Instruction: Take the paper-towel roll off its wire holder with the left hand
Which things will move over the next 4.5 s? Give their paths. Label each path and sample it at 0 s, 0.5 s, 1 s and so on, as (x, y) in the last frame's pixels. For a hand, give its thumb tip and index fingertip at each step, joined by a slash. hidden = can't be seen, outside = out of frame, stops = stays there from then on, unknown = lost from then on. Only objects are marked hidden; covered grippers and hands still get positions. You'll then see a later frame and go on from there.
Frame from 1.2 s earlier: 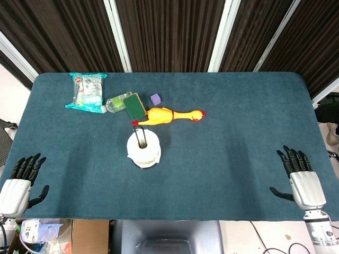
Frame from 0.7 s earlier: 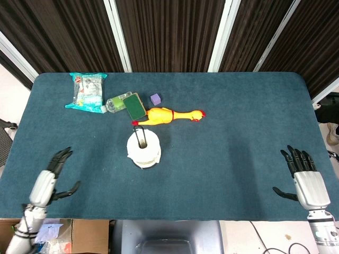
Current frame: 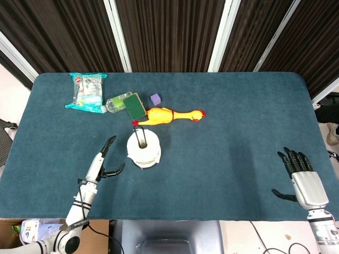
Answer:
white paper-towel roll: (144, 148) (144, 148) (147, 147) (147, 142) (139, 127) (116, 104) (74, 112) (93, 143) (89, 145) (86, 147)
black wire holder: (142, 149) (142, 149) (145, 148) (147, 146) (147, 140) stops
left hand: (124, 164)/(115, 137) (137, 163)/(129, 136) (145, 159)/(136, 132) (146, 154)/(136, 127) (138, 141)/(127, 113) (114, 123)/(98, 89) (74, 127)/(55, 98) (93, 155)/(82, 129) (88, 157)/(76, 131) (60, 171)/(52, 143)
right hand: (272, 190)/(278, 152) (273, 190)/(279, 152) (274, 191)/(279, 153) (275, 192)/(280, 153) (274, 193)/(279, 154) (273, 194)/(277, 155) (271, 195)/(275, 156) (269, 196)/(272, 158) (271, 195)/(274, 157) (272, 195)/(275, 157)

